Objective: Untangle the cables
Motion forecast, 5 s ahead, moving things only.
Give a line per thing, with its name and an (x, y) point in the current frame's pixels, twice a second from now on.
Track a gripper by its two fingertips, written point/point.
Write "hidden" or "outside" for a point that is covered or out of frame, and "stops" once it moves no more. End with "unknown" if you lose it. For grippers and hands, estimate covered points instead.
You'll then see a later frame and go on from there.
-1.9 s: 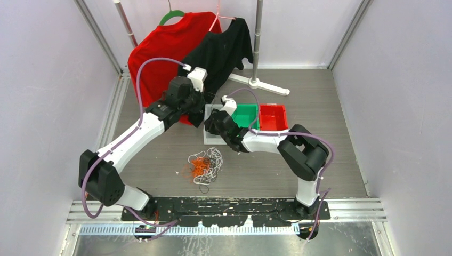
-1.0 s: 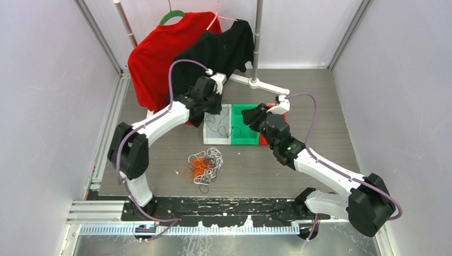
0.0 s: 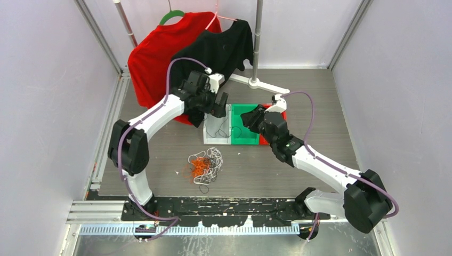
robot's left gripper: (210, 108)/(226, 115) (206, 106)/(221, 109) (188, 101)/(202, 105) (190, 112)/(201, 116) (191, 112)/(202, 116) (199, 111)/(201, 111) (213, 117)/(214, 117) (215, 125)/(215, 126) (212, 119)/(217, 124) (206, 104)/(217, 114) (189, 118)/(199, 126)
robot's right gripper: (242, 115)/(248, 117) (230, 110)/(237, 114) (211, 110)/(218, 112) (230, 114)/(237, 117) (234, 117)/(241, 120) (237, 118)/(241, 120) (239, 121)/(243, 123) (242, 123)/(246, 125) (242, 125)/(249, 128) (234, 121)/(243, 122) (230, 118)/(239, 117)

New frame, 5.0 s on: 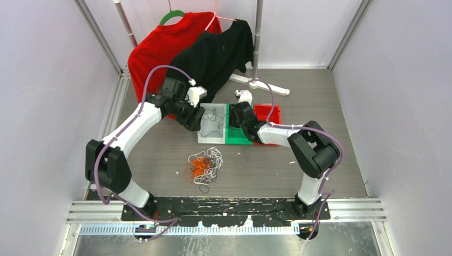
robot's left gripper: (189, 120)/(199, 128) (193, 115)/(200, 119) (202, 116)/(203, 116) (204, 118)/(204, 118) (203, 119)/(204, 119) (204, 117)/(205, 117) (213, 118)/(213, 118) (214, 122)/(214, 122) (210, 109)/(217, 116) (203, 99)/(217, 111) (170, 119)/(186, 129)
robot's right gripper: (230, 118)/(238, 117) (230, 114)/(230, 114) (230, 111)/(230, 111) (216, 111)/(216, 111) (217, 118)/(217, 118) (213, 120)/(220, 118) (228, 113)/(242, 112) (250, 115)/(262, 118) (249, 115)/(262, 118) (243, 118)/(256, 120) (215, 151)/(224, 149)

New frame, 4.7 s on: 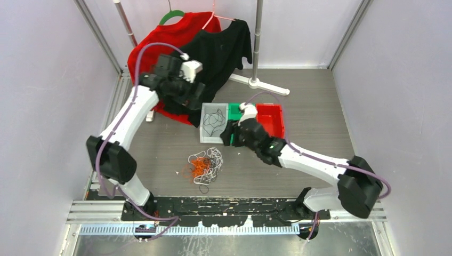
orange cable: (200, 166) (200, 166) (200, 166) (200, 166) (197, 161) (194, 152) (198, 158) (197, 153) (199, 138) (195, 105) (170, 70)
orange rubber bands: (200, 167) (200, 167) (200, 167) (200, 167) (197, 162) (195, 154) (200, 162) (201, 162) (203, 161) (209, 166) (214, 166)
robot's left gripper: (185, 97)/(201, 106) (171, 136)/(185, 147) (178, 159)/(187, 171) (181, 163)/(185, 169) (181, 155)/(182, 155) (180, 139)/(180, 139) (185, 135)/(185, 136) (188, 130)/(188, 130) (190, 110)/(190, 111) (178, 63)/(178, 64) outside
robot's right gripper: (222, 135)/(234, 133) (215, 151)/(220, 150) (228, 148)/(233, 147) (234, 142)/(238, 142) (232, 142)/(239, 142) (202, 140)/(214, 133) (186, 144)/(196, 133) (182, 139)/(192, 131) (182, 140)/(192, 133) (190, 148)/(200, 143) (199, 154)/(211, 149)

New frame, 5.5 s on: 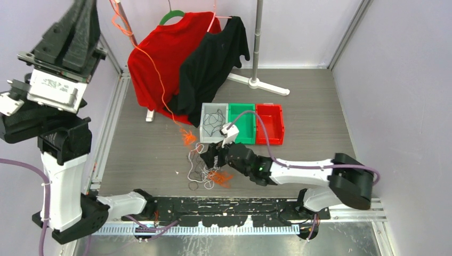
orange cable: (150, 66) (164, 71) (179, 89) (193, 112) (196, 120) (199, 128) (198, 120) (197, 114) (197, 114) (196, 117) (198, 104)
robot's left gripper: outside (139, 19)/(139, 19) (147, 40)/(148, 41) (188, 117)/(190, 121) (189, 114)/(195, 126) (190, 113)/(197, 123) (196, 119)/(196, 119) (193, 111)/(193, 111) (194, 112)/(194, 112) (197, 112)/(197, 112) (196, 100)/(196, 100)
robot's right gripper: (201, 154)/(214, 147) (178, 136)/(190, 123) (178, 131)/(178, 131) (188, 127)/(188, 127) (187, 131)/(187, 131) (185, 137)/(185, 137) (184, 136)/(186, 134) (185, 139)/(194, 129) (188, 134)/(194, 125) (174, 132)/(176, 129) (179, 142)/(181, 140)

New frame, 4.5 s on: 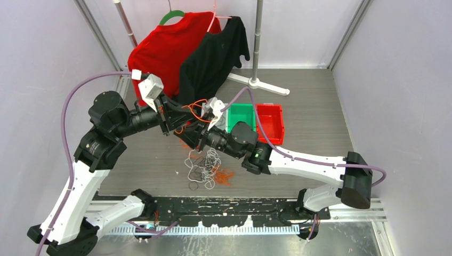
orange cable: (196, 117) (198, 103) (191, 96) (210, 116) (239, 115) (243, 105) (244, 112) (245, 119) (246, 127) stops
robot's left gripper: (197, 112)/(197, 112) (195, 98)/(195, 98) (187, 82)/(188, 82) (206, 108)/(206, 108) (236, 110)/(236, 110) (244, 96)/(244, 96) (246, 114)/(246, 114) (239, 117)/(246, 124) (241, 115)/(246, 121) (232, 121)/(234, 125) (227, 120)/(228, 124)
robot's right gripper: (174, 132)/(176, 130) (180, 144)/(183, 142) (190, 156)/(199, 150) (230, 121)/(246, 120) (272, 114)/(287, 121) (275, 117)/(290, 124) (278, 117)/(293, 124) (277, 118)/(292, 124) (267, 121)/(282, 127) (260, 119)/(272, 124) (253, 119)/(262, 123)

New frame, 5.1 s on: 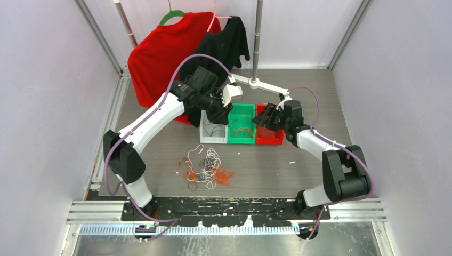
black cable: (213, 123) (213, 123) (213, 123) (213, 123) (213, 123) (213, 123) (215, 127) (217, 133) stops
grey bin: (214, 123) (214, 123) (214, 123) (214, 123) (214, 123) (213, 123) (215, 127) (217, 133) stops
robot's left gripper: (227, 119)/(228, 123) (224, 115)/(226, 119) (222, 115)/(223, 119) (221, 114)/(223, 119) (221, 114)/(223, 119) (220, 115)/(222, 119) (220, 115)/(221, 120) (219, 117)/(220, 122) (217, 118)/(218, 123) (216, 119)/(217, 123) (201, 130)/(203, 134)
robot's right gripper: (253, 120)/(261, 123) (257, 121)/(266, 124) (252, 122)/(264, 123) (256, 121)/(258, 121) (256, 119)/(260, 119) (251, 123)/(262, 124) (254, 121)/(259, 121) (253, 119)/(260, 119) (250, 115)/(250, 115) (243, 124)/(243, 124) (234, 122)/(234, 122)

